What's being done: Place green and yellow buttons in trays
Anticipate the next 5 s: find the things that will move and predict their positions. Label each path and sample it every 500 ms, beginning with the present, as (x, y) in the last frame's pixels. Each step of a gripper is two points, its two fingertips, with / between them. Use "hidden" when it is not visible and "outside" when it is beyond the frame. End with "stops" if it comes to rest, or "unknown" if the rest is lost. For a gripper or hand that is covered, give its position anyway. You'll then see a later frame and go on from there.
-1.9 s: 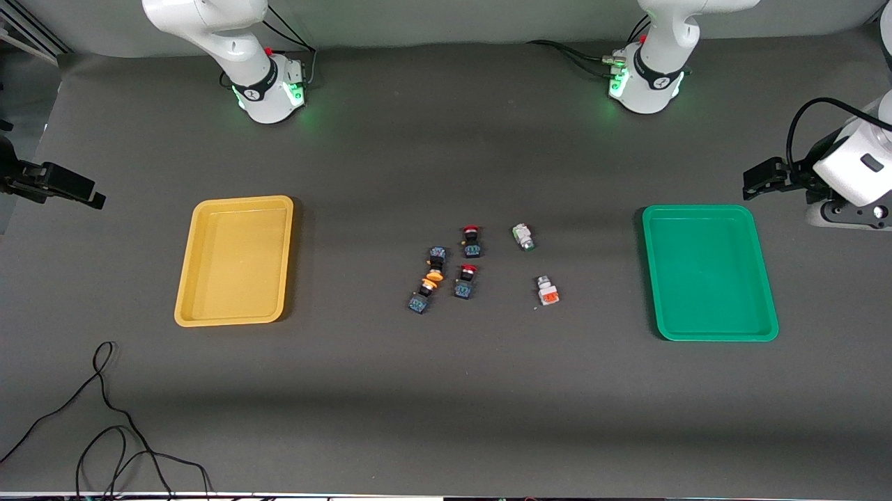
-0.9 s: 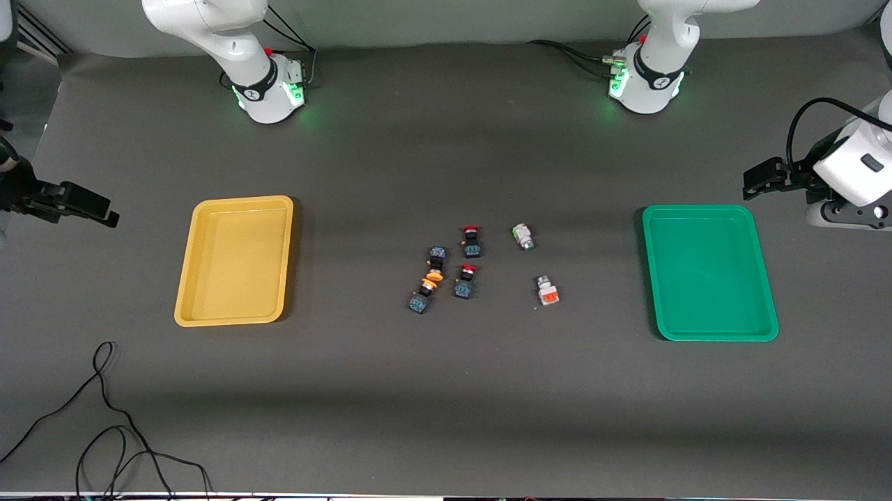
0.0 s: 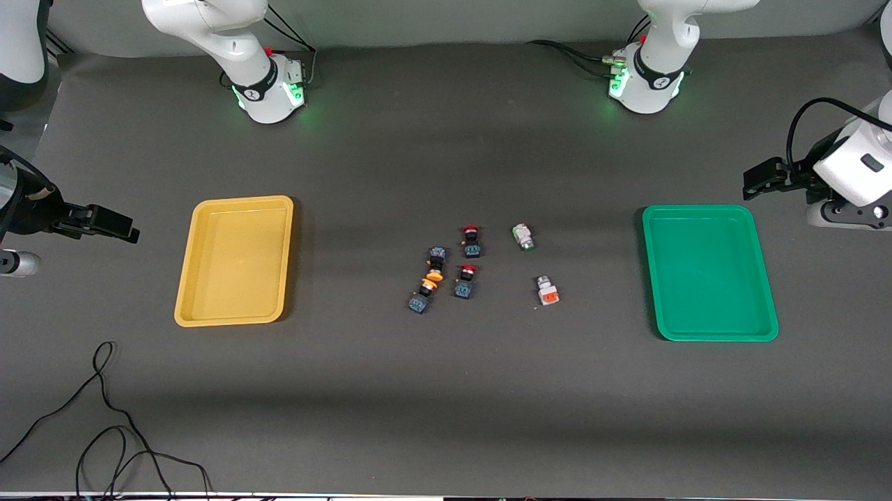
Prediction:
yellow-capped black push button: (422, 295) (422, 295) (422, 295) (422, 295) (422, 295) (422, 295) (422, 295) (422, 295) (423, 295) (425, 295) (401, 292)
robot's left gripper: (748, 195)/(806, 198) (748, 195)/(806, 198) (748, 194)/(806, 198) (749, 193)/(808, 196) (736, 192)/(794, 196) (639, 191)/(691, 188) (550, 181)/(596, 168) (523, 196)/(564, 182) (504, 216)/(538, 203) (507, 234)/(539, 222) (517, 233)/(529, 229)
robot's right gripper: (84, 233)/(135, 238) (83, 234)/(135, 238) (86, 234)/(138, 238) (98, 235)/(150, 237) (244, 259)/(293, 265) (317, 286)/(359, 296) (363, 298)/(401, 310) (391, 306)/(425, 317) (397, 307)/(427, 316) (407, 305)/(426, 311) (397, 308)/(412, 312)

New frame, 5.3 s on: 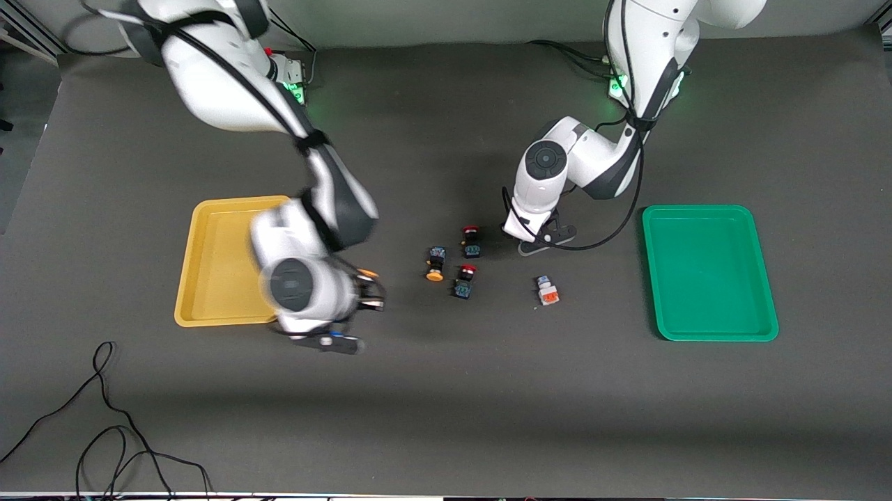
yellow-capped black push button: (368, 288) (265, 269) (233, 271) (245, 274) (258, 277) stops
green and white push button: hidden hidden (647, 241) (668, 260) (689, 280) stops
robot's left gripper: (518, 236)/(530, 232) (548, 240)/(562, 235) (647, 239)/(662, 235) (716, 260)/(731, 258) (681, 274)/(695, 273) (691, 282)/(732, 279) (702, 289)/(748, 287) (618, 277)/(661, 276) (553, 271)/(595, 266) (540, 287)/(578, 280) (534, 295)/(569, 288)
robot's right gripper: (351, 300)/(368, 303) (257, 282)/(276, 282) (228, 286)/(246, 284) (243, 287)/(259, 285) (242, 286)/(265, 283) (234, 284)/(271, 279) (286, 269)/(327, 270) (364, 260)/(403, 266) (407, 268)/(442, 276) (412, 268)/(444, 276) (425, 275)/(437, 278)

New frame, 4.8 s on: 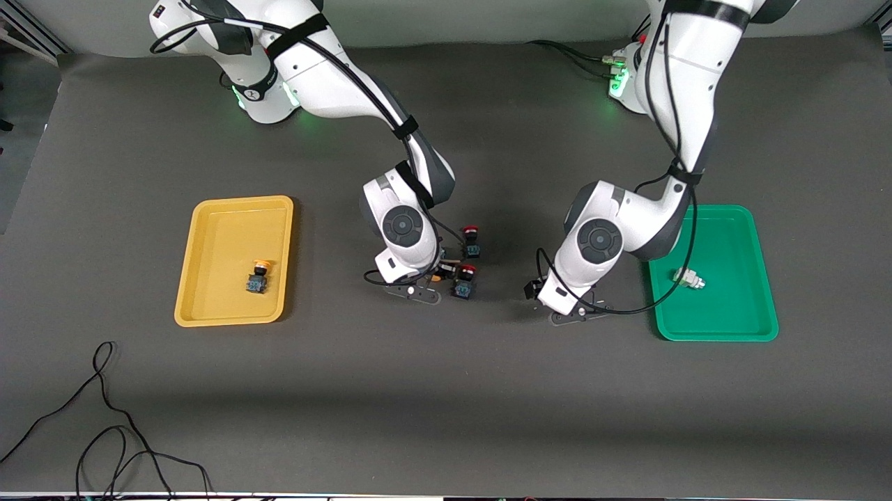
yellow-capped black push button: (436, 263) (408, 263) (344, 258) (281, 261) (219, 264) (222, 267) stops
white and orange push button: hidden hidden hidden hidden (723, 264) (746, 273) (734, 270) stops
robot's left gripper: (535, 295)/(571, 288) (536, 295)/(564, 288) (543, 297)/(558, 293) (594, 286)/(612, 280) (712, 270)/(731, 266) (737, 275)/(755, 274) (727, 272)/(743, 272) (731, 273)/(766, 274) (766, 268)/(811, 270) (809, 228)/(863, 230) (766, 196)/(825, 197)
robot's right gripper: (421, 271)/(441, 276) (409, 274)/(422, 277) (305, 260)/(320, 262) (229, 266)/(243, 265) (215, 274)/(228, 273) (216, 277)/(229, 276) (211, 281)/(238, 278) (164, 268)/(201, 263) (61, 228)/(115, 226) (46, 228)/(102, 230) (43, 229)/(96, 230)

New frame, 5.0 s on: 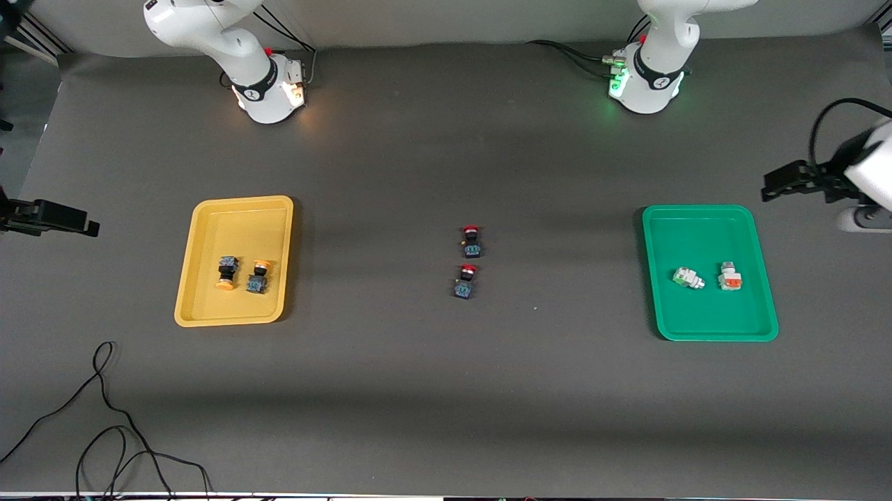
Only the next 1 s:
robot's left gripper: (766, 196)/(825, 197) (747, 191)/(806, 192) (744, 190)/(802, 191)
robot's right gripper: (43, 229)/(96, 230) (31, 203)/(80, 200) (23, 196)/(74, 193)

